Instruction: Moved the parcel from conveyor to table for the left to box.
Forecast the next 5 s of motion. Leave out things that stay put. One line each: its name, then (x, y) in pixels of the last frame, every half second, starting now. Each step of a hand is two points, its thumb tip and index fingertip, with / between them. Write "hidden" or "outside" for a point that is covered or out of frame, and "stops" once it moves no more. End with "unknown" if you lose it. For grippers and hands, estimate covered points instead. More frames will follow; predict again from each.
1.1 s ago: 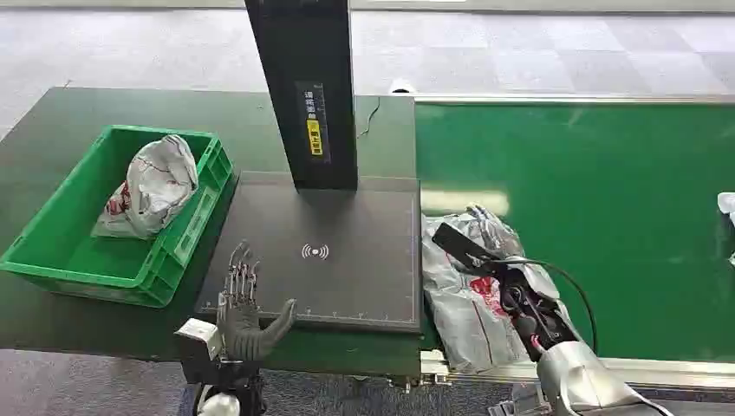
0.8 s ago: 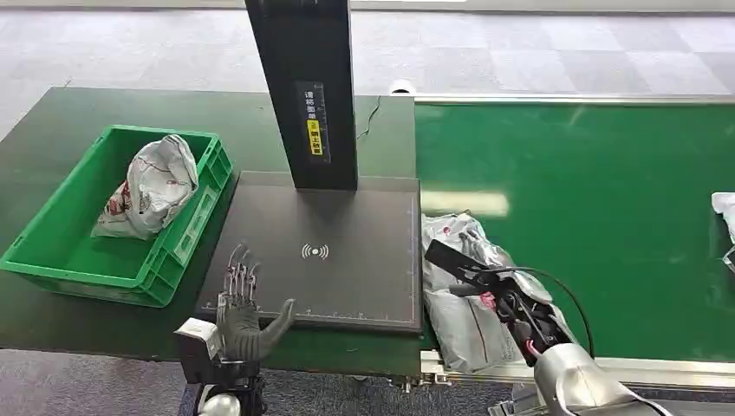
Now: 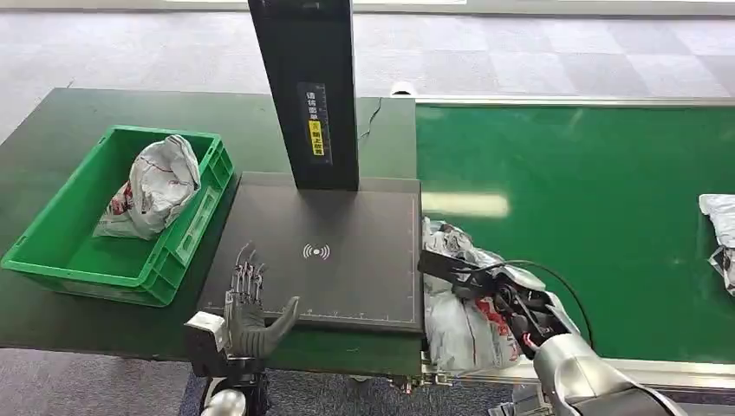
grey plastic parcel with red print: (475, 296) (478, 255) (471, 178) (395, 213) (362, 247) (361, 260) (360, 261) (359, 261) (359, 261) (358, 261) (347, 246)
white plastic parcel with black logo: (721, 239) (718, 242) (711, 244) (708, 245) (704, 246) (700, 248) (697, 249) (693, 250) (689, 251) (685, 252) (681, 253)
left robot hand: (296, 298)/(250, 242) (281, 302)/(231, 248) (262, 279)/(210, 228) (240, 264)/(177, 211) (239, 261)/(172, 209) (286, 263)/(228, 198) (358, 267)/(336, 185) (378, 274)/(380, 199) (380, 276)/(386, 218) (378, 274)/(386, 239) (362, 241)/(361, 219)
right robot hand: (454, 287)/(442, 240) (464, 247)/(471, 202) (480, 160)/(491, 124) (393, 196)/(395, 155) (355, 231)/(357, 180) (361, 228)/(383, 154) (393, 221)/(444, 133) (408, 240)/(466, 151) (402, 245)/(459, 156) (393, 249)/(446, 159) (394, 252)/(447, 165)

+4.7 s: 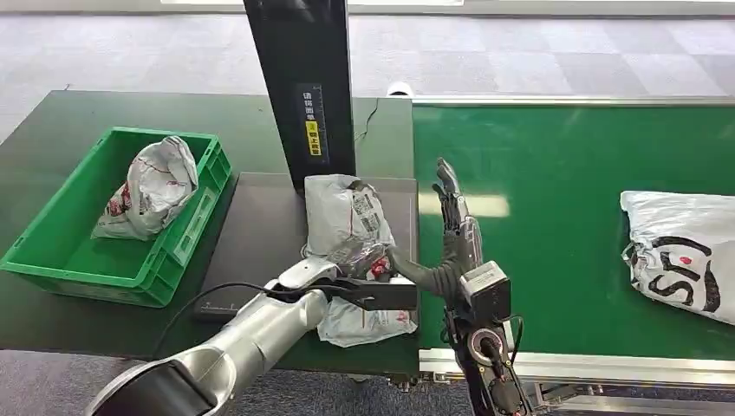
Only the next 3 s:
grey plastic parcel with red print: (357, 261) (340, 236) (227, 176) (124, 155) (74, 172) (69, 201) (76, 207)
white plastic parcel with black logo: (683, 253) (679, 253) (674, 253) (671, 254) (667, 256) (663, 257) (659, 257)
left robot hand: (377, 274)/(386, 247) (352, 219)/(344, 201) (237, 146)/(216, 134) (109, 122)/(84, 114) (69, 140)/(38, 129) (94, 170)/(53, 146) (119, 177)/(67, 133)
right robot hand: (389, 251)/(441, 160) (396, 253)/(451, 168) (417, 268)/(478, 193) (422, 276)/(483, 201) (424, 285)/(483, 209) (425, 291)/(483, 214) (426, 291)/(486, 214)

